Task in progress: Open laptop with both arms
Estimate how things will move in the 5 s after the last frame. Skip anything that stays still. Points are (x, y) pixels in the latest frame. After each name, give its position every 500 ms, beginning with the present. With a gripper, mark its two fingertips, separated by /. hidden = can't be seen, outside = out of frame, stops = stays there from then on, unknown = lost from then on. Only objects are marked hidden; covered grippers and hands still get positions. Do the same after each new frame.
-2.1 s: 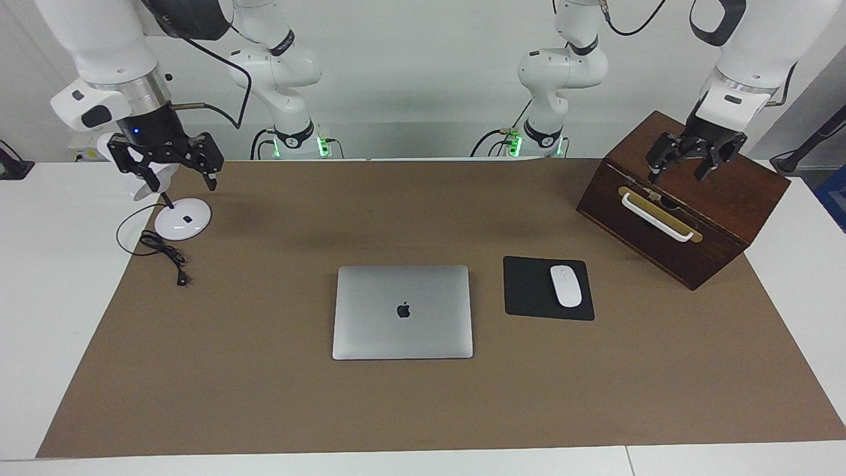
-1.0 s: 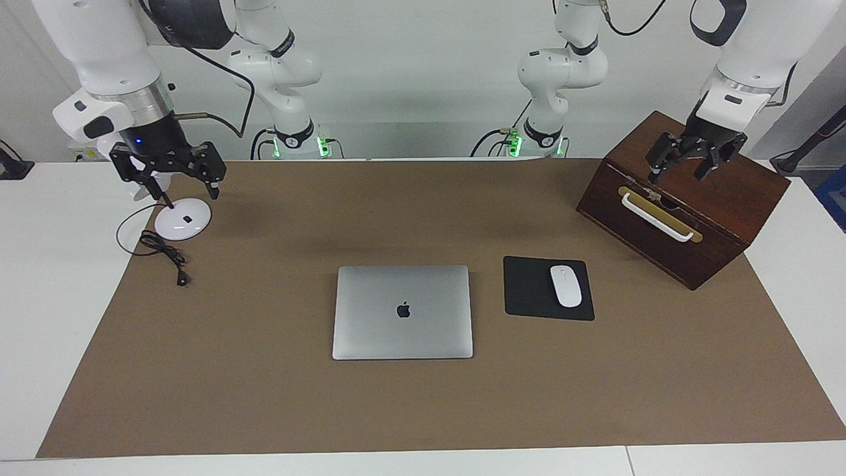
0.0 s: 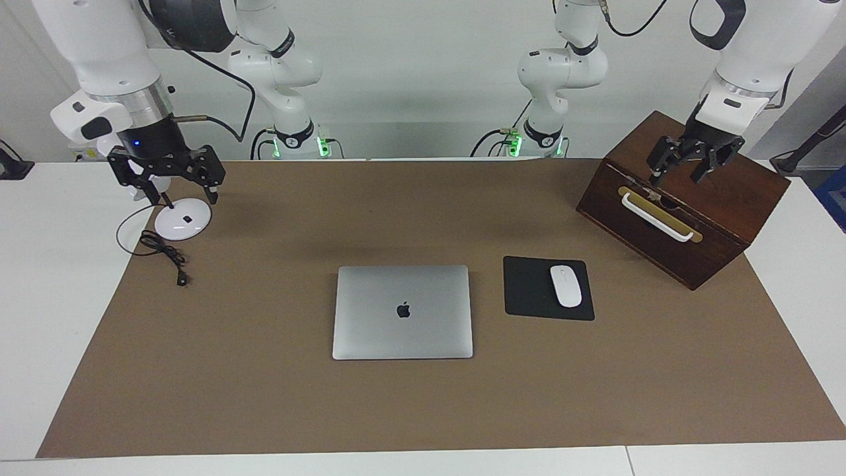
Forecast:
robot's left gripper: (655, 183)/(694, 179) (674, 197)/(678, 196) (679, 208)/(680, 208) (625, 228)/(625, 228) (564, 230)/(565, 230) (525, 237)/(525, 238) (492, 246)/(492, 246) (479, 254)/(480, 254) (474, 264)/(475, 265) (463, 269)/(463, 269) (459, 273)/(459, 273)
robot's right gripper: (158, 201)/(212, 201) (159, 202)/(213, 202) (160, 204)/(213, 203) (160, 205)/(214, 204) (192, 228)/(241, 233) (334, 269)/(367, 284) (388, 299)/(406, 312) (414, 266)/(426, 277) (405, 269)/(414, 275) (410, 257)/(417, 263) (411, 249)/(416, 254)

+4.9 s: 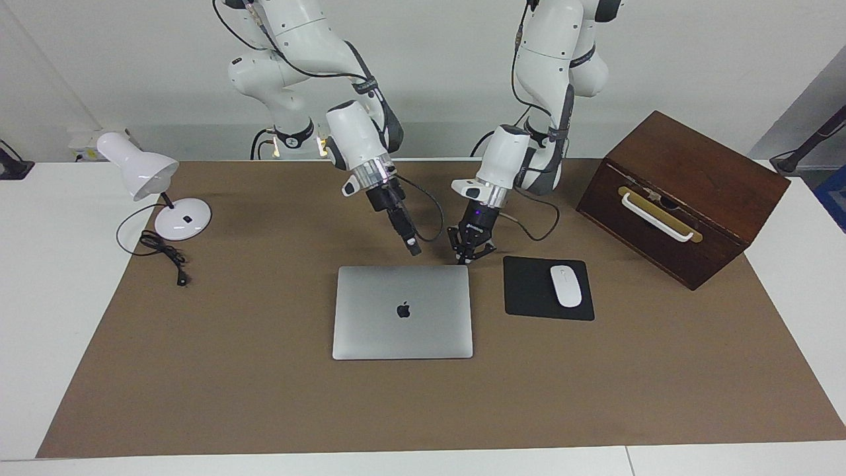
robot's right gripper: (412, 249)/(417, 254) (408, 249)/(413, 256) (407, 253)/(412, 261) (408, 259)/(413, 267) (406, 271)/(410, 280) (408, 279)/(414, 291) (410, 284)/(417, 302) (415, 295)/(424, 317) (416, 308)/(425, 333) (414, 313)/(425, 340) (397, 314)/(409, 344)

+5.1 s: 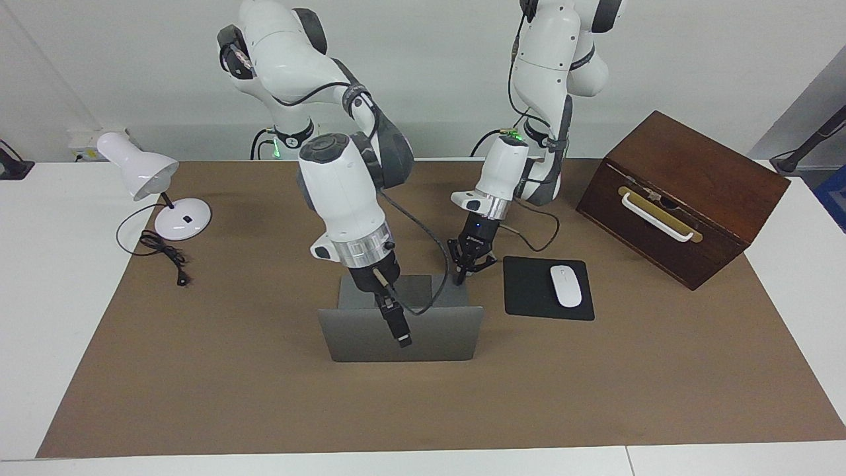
robot's left gripper: (460, 284)/(461, 284) (460, 284)/(461, 284) (460, 284)/(461, 284) (461, 284)/(461, 284) (465, 289)/(465, 289) (473, 295)/(473, 296) (488, 288)/(488, 288) (521, 272)/(521, 272) (577, 251)/(578, 251) (640, 219)/(640, 219) (656, 202)/(673, 203)
robot's right gripper: (394, 314)/(406, 343) (384, 314)/(397, 345) (381, 310)/(396, 341) (333, 254)/(363, 276) (222, 189)/(275, 195) (136, 206)/(199, 200) (161, 188)/(222, 179) (166, 199)/(220, 194) (158, 192)/(211, 188) stops

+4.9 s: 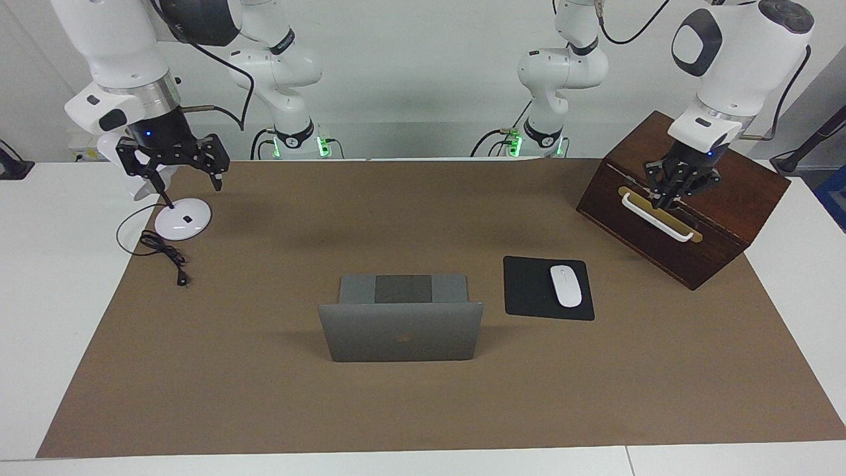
robot's left gripper: (657, 206)/(662, 206) (650, 189)/(692, 192) (653, 188)/(697, 187) (644, 187)/(685, 183) (641, 185)/(683, 183) (647, 177)/(689, 175) stops

